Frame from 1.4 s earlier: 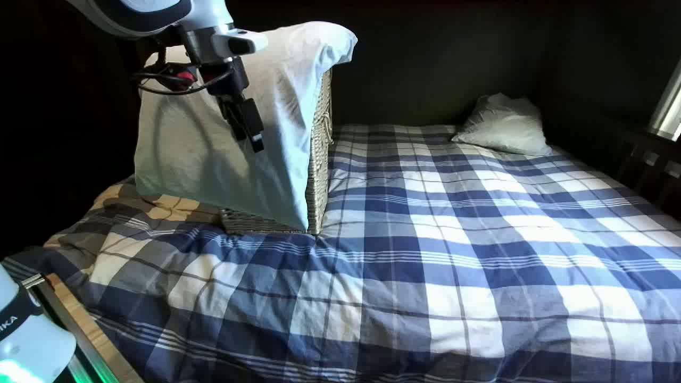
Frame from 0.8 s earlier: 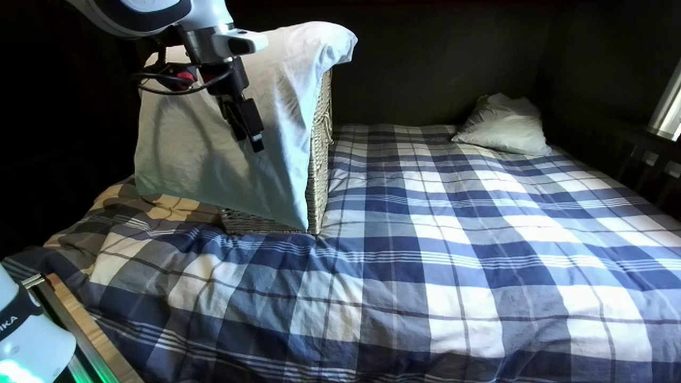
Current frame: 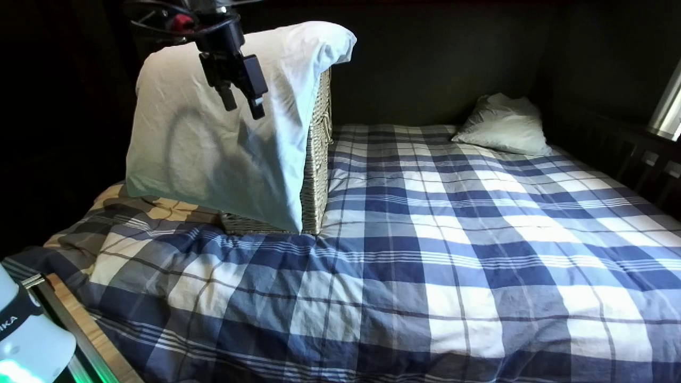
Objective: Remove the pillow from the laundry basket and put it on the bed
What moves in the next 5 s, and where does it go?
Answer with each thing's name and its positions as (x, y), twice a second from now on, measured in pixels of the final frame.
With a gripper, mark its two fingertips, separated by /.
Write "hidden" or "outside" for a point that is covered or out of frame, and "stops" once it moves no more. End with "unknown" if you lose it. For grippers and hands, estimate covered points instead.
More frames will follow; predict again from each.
large white pillow: (232, 117) (232, 117) (232, 117) (232, 117) (232, 117) (232, 117) (231, 117) (232, 111) (234, 94) (246, 74) (275, 59)
gripper: (259, 118)/(232, 111) (280, 53)/(233, 44) (288, 45)/(240, 37) (296, 31)/(250, 17) (324, 13)/outside (346, 48)/(313, 25) (318, 60)/(290, 33) (302, 40)/(291, 29) (284, 4)/outside outside outside

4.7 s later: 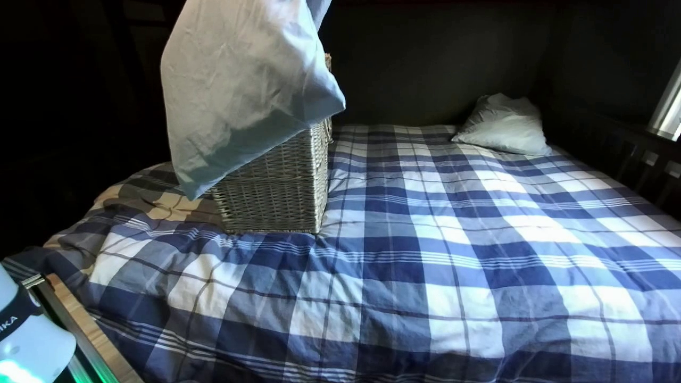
large white pillow: (253, 66) (293, 52) (335, 45) (417, 47) (467, 56) (476, 65) (477, 77) (468, 83) (460, 120) (470, 201) (475, 237)
gripper: outside outside outside outside outside outside outside outside (458, 15)/(458, 8) (484, 55)/(485, 21) (464, 49)/(455, 9)

